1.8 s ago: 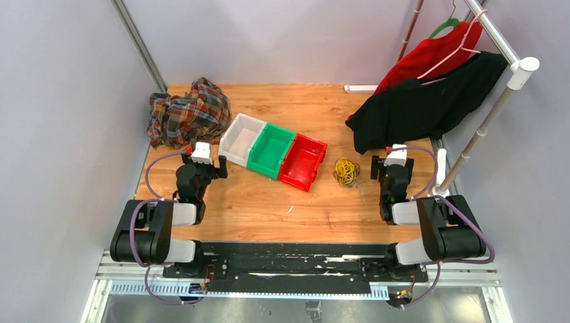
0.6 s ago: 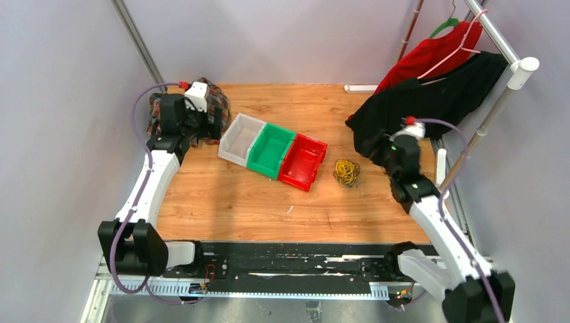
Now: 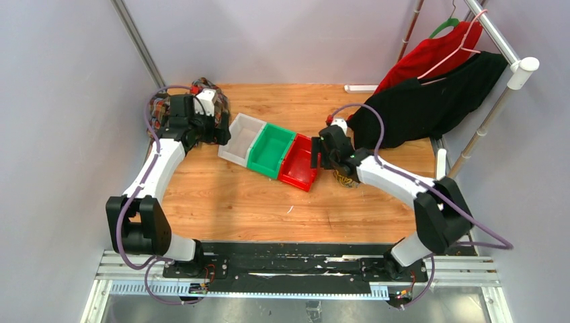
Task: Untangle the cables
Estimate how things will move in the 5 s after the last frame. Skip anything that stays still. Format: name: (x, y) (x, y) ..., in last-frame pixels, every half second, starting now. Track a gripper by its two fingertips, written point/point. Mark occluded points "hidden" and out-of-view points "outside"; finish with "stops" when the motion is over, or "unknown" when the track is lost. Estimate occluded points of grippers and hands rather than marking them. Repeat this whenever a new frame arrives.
green plastic bin: (272, 151) (269, 149) (271, 141) (271, 140) (271, 140) (276, 139) (281, 139) stops
red plastic bin: (303, 162) (301, 159) (305, 143) (305, 141) (305, 141) (309, 140) (314, 139) stops
tangled bundle of yellow, blue and dark cables: (346, 172) (346, 172) (346, 172) (346, 172) (346, 174) hidden hidden (302, 200) stops
yellow cable: (346, 171) (346, 171) (346, 171) (346, 171) (346, 174) hidden hidden (301, 197) stops
yellow cable: (346, 171) (346, 171) (346, 171) (346, 171) (346, 174) hidden hidden (301, 197) stops
robot's left gripper: (207, 131)/(230, 136) (207, 135)/(229, 141) (205, 142)/(227, 151) (210, 151)/(231, 159) (215, 147)/(234, 154) (226, 147)/(244, 153) (234, 148)/(251, 155) (233, 152)/(249, 163) (253, 172)/(266, 185) (263, 172)/(272, 184) (262, 173)/(272, 186)
robot's right gripper: (313, 160)/(334, 160) (310, 154)/(323, 152) (310, 132)/(321, 129) (312, 129)/(331, 123) (334, 172)/(353, 168) (311, 194)/(321, 191) (281, 207)/(293, 199) (303, 187)/(312, 183) (299, 188)/(299, 188) (287, 184)/(287, 184) (297, 183)/(305, 181)

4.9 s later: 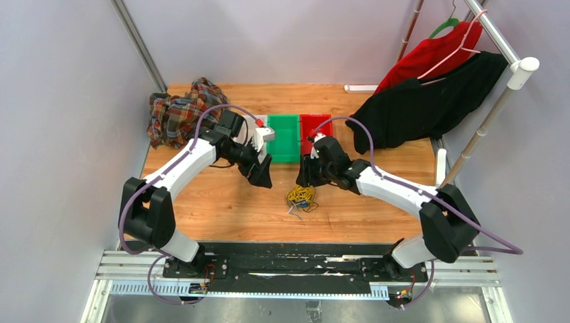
tangled bundle of yellow, blue and dark cables: (302, 199) (301, 199) (290, 197) (280, 195) stops
yellow cable: (301, 195) (299, 195) (288, 194) (278, 192) (279, 188) (278, 185) (279, 183) (278, 176) (270, 157) (255, 132) (217, 100)
yellow cable: (301, 196) (299, 196) (288, 194) (278, 193) stops
robot's left gripper: (262, 173)/(272, 186) (260, 170)/(270, 184) (268, 175)/(274, 187) (274, 180)/(275, 183) (270, 174)/(270, 174) (271, 168)/(271, 168) (272, 166)/(272, 166) (272, 154)/(272, 154) (264, 122)/(264, 122) (241, 91)/(241, 91) (201, 54)/(201, 54)
robot's right gripper: (297, 182)/(305, 181) (294, 183)/(295, 183) (283, 179)/(283, 179) (277, 178)/(277, 178) (279, 175)/(282, 174) (273, 176)/(284, 170) (276, 162)/(287, 158) (268, 162)/(278, 158) (268, 174)/(278, 170) (266, 181)/(276, 175) (270, 190)/(279, 185)

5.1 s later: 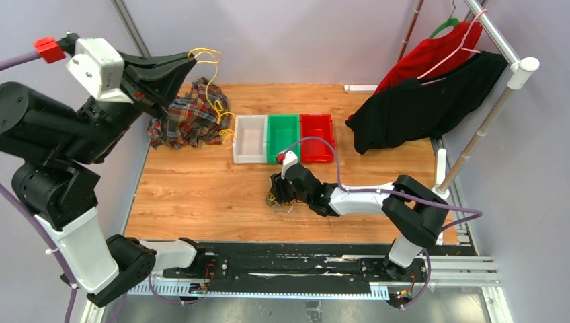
yellow cable: (218, 100) (261, 138) (263, 138) (271, 143) (309, 141) (317, 144) (314, 144) (315, 144) (318, 141) stops
robot's left gripper: (198, 54)/(198, 54) (242, 88)/(242, 88) (250, 101)/(250, 101) (251, 121)/(251, 121) (258, 151)/(271, 172) (247, 158)/(262, 180) (245, 161)/(259, 183) (245, 161)/(258, 184) (253, 175)/(266, 194) (273, 185)/(281, 196) (281, 183)/(284, 187)
robot's right gripper: (271, 191)/(280, 186) (272, 166)/(286, 152) (251, 157)/(263, 142) (268, 141)/(268, 141) (308, 120)/(308, 120) (316, 119)/(316, 119) (312, 104)/(312, 104) (310, 131)/(317, 128) (314, 130)/(334, 127) (313, 164)/(328, 160) (307, 174)/(321, 170)

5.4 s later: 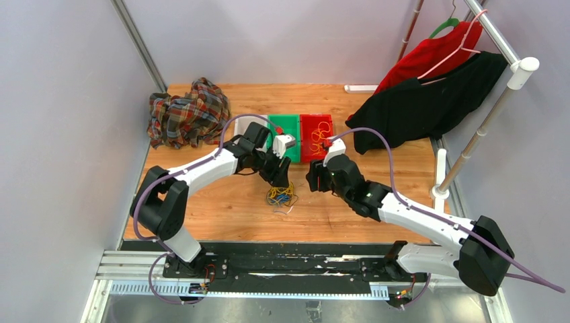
yellow cable: (282, 190) (282, 190) (282, 190) (282, 190) (282, 190) (280, 191) (279, 195) (279, 192) (278, 170) (266, 153) (269, 158)
robot's left gripper: (282, 179)/(289, 186) (283, 178)/(286, 181) (282, 173)/(286, 176) (279, 178)/(288, 184) (284, 180)/(285, 181) (282, 177)/(282, 177) (278, 179)/(278, 179) (277, 178)/(277, 178) (273, 149)/(273, 149) (248, 100)/(248, 100) (267, 130)/(267, 130)
robot's right gripper: (307, 176)/(320, 172) (311, 173)/(318, 171) (298, 182)/(313, 176) (303, 183)/(318, 178) (305, 183)/(318, 178) (295, 184)/(312, 177) (275, 182)/(291, 173) (268, 178)/(282, 170) (268, 189)/(281, 182) (281, 199)/(299, 191) (293, 165)/(315, 155)

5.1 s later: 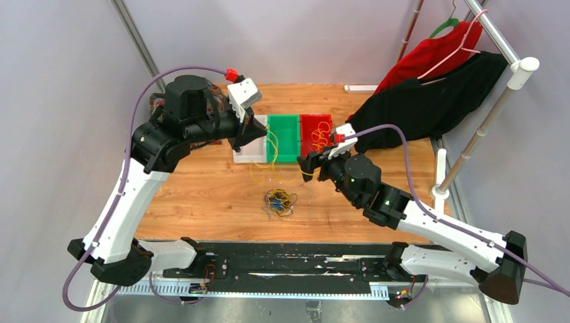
yellow cable: (269, 159) (260, 153) (274, 153) (279, 153) (296, 139) (320, 132) (317, 139) stops
robot's left gripper: (268, 131)/(268, 131) (252, 113)/(252, 113) (265, 117)/(265, 117) (275, 121)/(275, 121) (264, 111)/(281, 134) (252, 138)/(269, 161) (246, 148)/(261, 173) (247, 149)/(261, 174) (252, 157)/(264, 181) (268, 189)/(275, 198) (273, 187)/(278, 193)
robot's right gripper: (298, 157)/(321, 148) (337, 152)/(362, 152) (282, 154)/(300, 136) (266, 139)/(274, 133) (291, 118)/(291, 117) (315, 93)/(315, 93) (313, 107)/(313, 107) (316, 126)/(322, 125) (316, 126)/(333, 126) (311, 165)/(323, 163) (316, 170)/(327, 169)

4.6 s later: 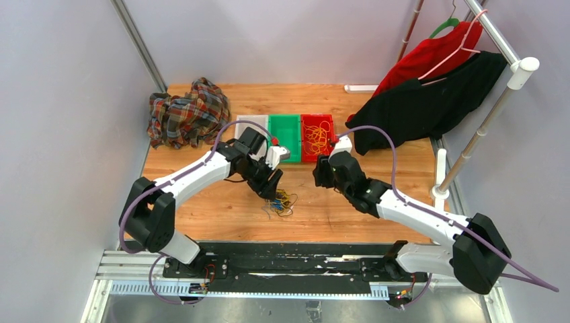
tangled bundle of yellow, blue and dark cables: (280, 202) (280, 202) (279, 202) (281, 189) (281, 188) (280, 191) (278, 195) (275, 198) (271, 201) (269, 199) (274, 192)
robot's left gripper: (269, 191)/(276, 199) (272, 189)/(277, 194) (271, 189)/(271, 189) (273, 175)/(273, 175) (272, 180)/(272, 180) (273, 181)/(273, 181) (273, 180)/(273, 180) (273, 181)/(273, 181) (273, 177)/(273, 177) (274, 168)/(274, 168) (269, 154)/(269, 154)
robot's right gripper: (314, 171)/(326, 170) (315, 171)/(326, 170) (313, 169)/(322, 168) (295, 167)/(307, 161) (278, 181)/(287, 170) (274, 182)/(282, 171) (274, 178)/(282, 168) (276, 176)/(282, 168) (268, 182)/(276, 170) (267, 186)/(274, 179) (289, 196)/(294, 193)

